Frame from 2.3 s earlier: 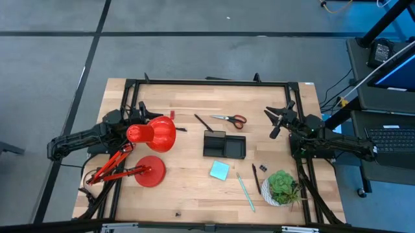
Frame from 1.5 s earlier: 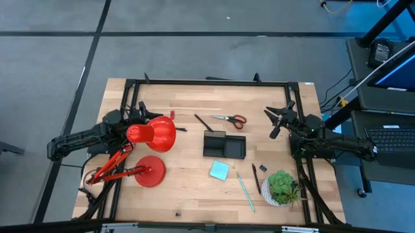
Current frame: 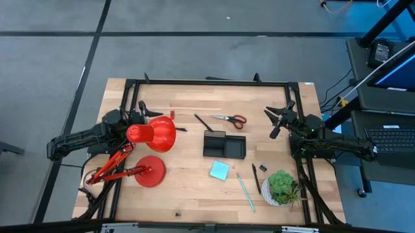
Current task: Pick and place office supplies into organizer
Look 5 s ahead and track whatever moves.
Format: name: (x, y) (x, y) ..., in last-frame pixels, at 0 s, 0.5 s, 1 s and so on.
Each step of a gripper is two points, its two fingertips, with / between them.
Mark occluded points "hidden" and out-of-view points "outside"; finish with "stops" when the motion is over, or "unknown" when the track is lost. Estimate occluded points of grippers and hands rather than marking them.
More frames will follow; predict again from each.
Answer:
robot's left gripper: (163, 114)/(164, 122) (171, 119)/(172, 126) (175, 125)/(175, 132) (172, 133)/(171, 139) (169, 135)/(168, 141) (168, 135)/(168, 141) (168, 136)/(168, 140) (168, 137)/(168, 138) (180, 138)/(180, 138) (196, 146)/(196, 146) (206, 151)/(206, 151)

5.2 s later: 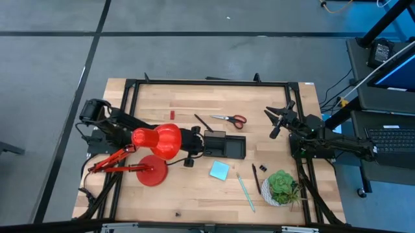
robot's left gripper: (208, 151)/(208, 151) (209, 147)/(209, 148) (209, 147)/(209, 148) (204, 145)/(204, 147) (188, 126)/(189, 131) (185, 122)/(185, 129) (185, 123)/(185, 130) (184, 127)/(184, 133) stops

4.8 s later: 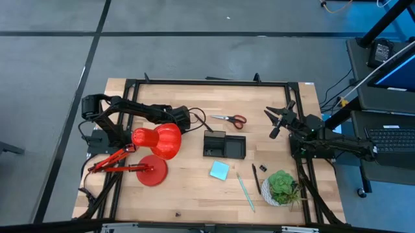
black pen: hidden hidden hidden (209, 124) (220, 123) (222, 128) (222, 134) (221, 135) (220, 135) (217, 136) (217, 137)
robot's left gripper: (185, 130)/(184, 132) (187, 128)/(187, 130) (194, 124)/(194, 126) (208, 122)/(207, 125) (222, 121)/(221, 124) (226, 129)/(226, 131) (226, 133)/(226, 135) (225, 133)/(225, 136) (226, 132)/(225, 137) (224, 132)/(223, 137) (220, 149)/(218, 153)

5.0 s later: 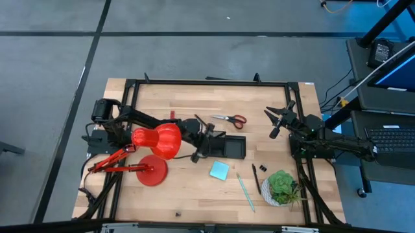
robot's left gripper: (220, 149)/(218, 153) (214, 158)/(214, 159) (214, 165)/(214, 165) (215, 172)/(215, 172) (214, 174)/(214, 174) stops
robot's right gripper: (264, 110)/(266, 107) (264, 110)/(266, 107) (264, 110)/(266, 107) (265, 110)/(267, 107) (265, 110)/(266, 108) (265, 110)/(266, 108) (264, 110)/(266, 108) (264, 115)/(265, 112) (251, 117)/(252, 113) (231, 133)/(231, 129) (227, 155)/(226, 151)

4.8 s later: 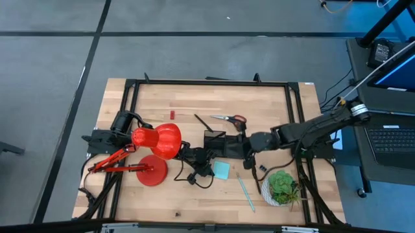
robot's right gripper: (227, 148)/(226, 144) (226, 167)/(224, 163) (227, 172)/(224, 165) (229, 172)/(225, 167) (230, 174)/(226, 170) (226, 174)/(221, 170) (221, 175)/(217, 171) (218, 171)/(214, 166) (219, 173)/(216, 169) (222, 176)/(218, 172) (223, 177)/(221, 175)

